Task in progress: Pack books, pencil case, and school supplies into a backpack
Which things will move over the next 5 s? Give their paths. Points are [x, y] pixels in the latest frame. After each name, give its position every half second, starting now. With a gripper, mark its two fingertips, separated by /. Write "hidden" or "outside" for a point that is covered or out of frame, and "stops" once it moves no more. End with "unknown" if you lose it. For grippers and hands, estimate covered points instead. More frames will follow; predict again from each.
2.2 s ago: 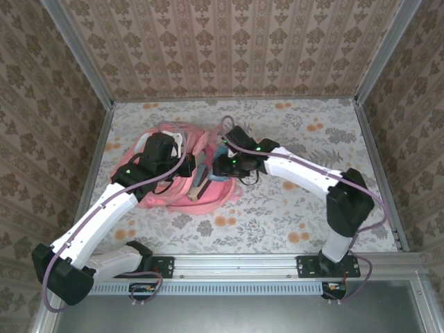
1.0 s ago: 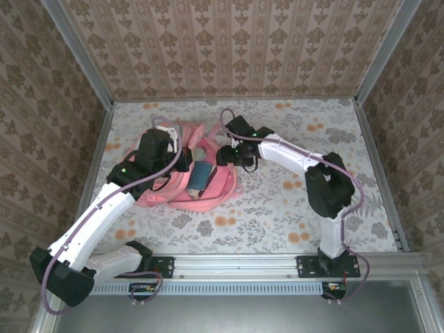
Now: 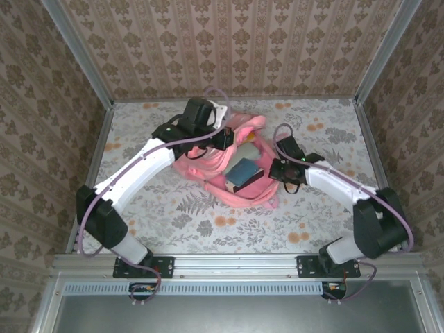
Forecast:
pink backpack: [225, 158] [234, 155] [231, 153] [235, 150] [240, 148] [241, 146] [241, 146] [243, 147] [247, 147] [250, 148] [251, 148]
blue wallet: [242, 171] [234, 173] [222, 169] [237, 167] [252, 165] hidden hidden hidden hidden hidden hidden
book with dark edge: [242, 176] [233, 176] [223, 173] [236, 171] [250, 169] hidden hidden hidden hidden hidden hidden
robot's left gripper: [234, 133]/[234, 133] [224, 140]/[224, 140] [212, 148]/[212, 148] [214, 151]/[214, 151] [253, 152]/[253, 152] [207, 140]/[217, 139] [189, 165]/[198, 161] [196, 149]/[205, 141] [207, 146]/[207, 146] [217, 152]/[217, 152] [218, 156]/[218, 156]
robot's right gripper: [275, 172]/[276, 172] [257, 191]/[259, 192] [261, 175]/[273, 177] [267, 165]/[280, 167] [282, 155]/[294, 160] [262, 167]/[275, 169] [226, 176]/[239, 175] [218, 184]/[230, 182] [215, 185]/[227, 183] [224, 186]/[235, 186] [225, 188]/[233, 189]

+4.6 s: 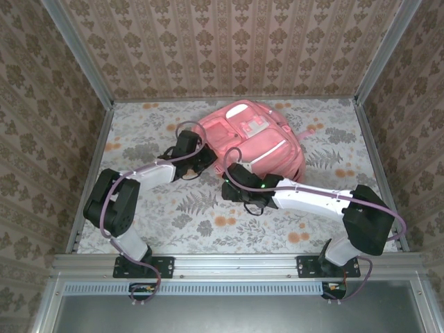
robot's left gripper: [218, 154]/[218, 153] [218, 157]/[218, 156] [218, 158]/[218, 158] [219, 159]/[219, 159] [219, 159]/[219, 159] [215, 159]/[215, 159] [211, 158]/[211, 158] stops
robot's right gripper: [225, 189]/[236, 189] [222, 186]/[231, 187] [222, 185]/[228, 186] [226, 185]/[232, 186] [231, 186]/[231, 186] [240, 187]/[240, 187] [228, 189]/[237, 190] [217, 185]/[225, 185] [216, 187]/[223, 188] stops

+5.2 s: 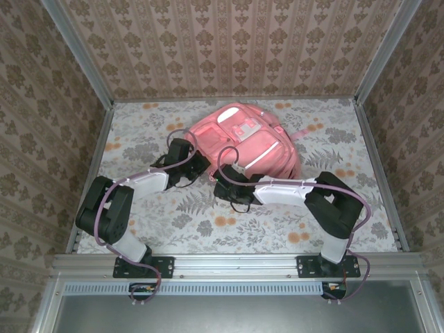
pink backpack: [245, 149] [244, 149] [242, 149] [241, 149] [238, 149] [231, 148] [223, 148] [220, 148] stops
robot's left gripper: [211, 160]/[211, 160] [210, 159]/[210, 159] [208, 160]/[208, 160] [207, 161]/[207, 160] [204, 160]/[204, 160] [196, 160]/[196, 160] [185, 159]/[185, 159] [175, 167]/[182, 157] [200, 186]/[208, 180] [213, 184]/[222, 178] [212, 177]/[213, 177]
robot's right gripper: [218, 188]/[226, 191] [221, 190]/[229, 192] [218, 191]/[225, 192] [217, 191]/[222, 191] [219, 189]/[219, 189] [225, 186]/[225, 186] [252, 196]/[252, 196] [250, 193]/[254, 193] [248, 191]/[255, 191] [250, 185]/[259, 186] [249, 191]/[257, 189]

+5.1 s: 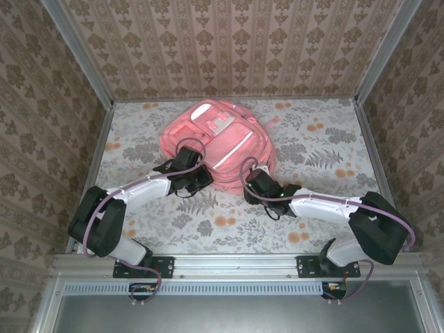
pink backpack: [219, 146] [218, 146] [218, 146] [217, 146] [214, 145] [212, 146] [212, 146] [212, 146] [208, 148] stops
robot's left gripper: [212, 177]/[213, 176] [209, 179]/[214, 176] [219, 182]/[228, 175] [230, 182]/[230, 182] [213, 180]/[213, 179] [213, 178]/[213, 178] [213, 179]/[213, 179] [212, 177]/[212, 177] [189, 178]/[189, 178] [195, 174]/[195, 174] [198, 173]/[198, 173]
robot's right gripper: [248, 189]/[255, 187] [247, 186]/[247, 186] [242, 188]/[242, 188] [243, 190]/[243, 190] [249, 183]/[253, 183] [225, 197]/[231, 196] [222, 187]/[227, 186] [231, 187]/[231, 187] [252, 180]/[252, 180] [222, 188]/[229, 186] [212, 192]/[219, 190]

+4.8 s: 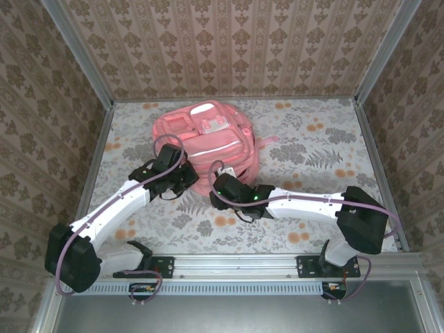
robot's right gripper: [213, 193]/[220, 191] [210, 187]/[217, 186] [214, 185]/[215, 185] [221, 186]/[221, 186] [245, 181]/[246, 181] [215, 182]/[220, 180] [211, 186]/[217, 185] [208, 185]/[216, 184] [210, 182]/[216, 182] [212, 180]/[220, 179] [222, 180]/[228, 179]

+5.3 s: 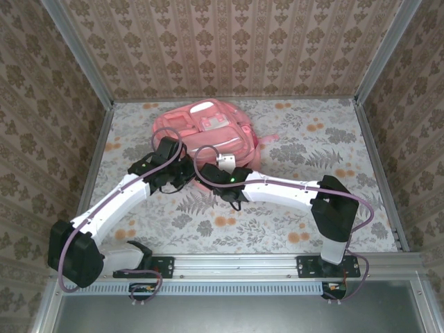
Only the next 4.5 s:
pink backpack: [207, 145] [206, 145] [206, 145] [206, 145] [206, 144] [206, 143] [203, 144] [198, 147] [193, 151] [189, 153]
robot's left gripper: [198, 168]/[198, 168] [197, 167]/[197, 167] [198, 167]/[198, 167] [198, 167]/[198, 166] [198, 167]/[198, 167] [199, 164]/[199, 164] [190, 163]/[190, 163] [173, 169]/[174, 168] [187, 187]/[195, 179] [191, 190]/[198, 179]
robot's right gripper: [221, 179]/[229, 178] [217, 179]/[228, 177] [219, 175]/[229, 174] [217, 178]/[224, 175] [217, 178]/[219, 177] [223, 175]/[223, 175] [242, 168]/[242, 168] [231, 171]/[231, 171] [207, 191]/[207, 191] [205, 192]/[205, 192]

